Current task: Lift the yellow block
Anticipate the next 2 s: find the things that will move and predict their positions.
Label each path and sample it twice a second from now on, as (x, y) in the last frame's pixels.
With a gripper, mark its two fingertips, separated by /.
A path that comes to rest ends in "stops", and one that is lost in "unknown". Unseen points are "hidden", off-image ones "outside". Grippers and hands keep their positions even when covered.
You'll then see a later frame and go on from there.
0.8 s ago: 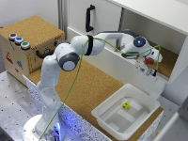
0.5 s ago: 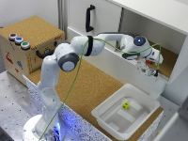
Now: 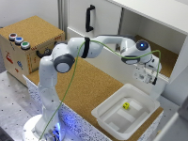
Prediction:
gripper: (153, 70)/(142, 66) (147, 81)/(136, 77) (136, 93)/(125, 88) (130, 101)/(119, 96) (132, 102)/(122, 98)

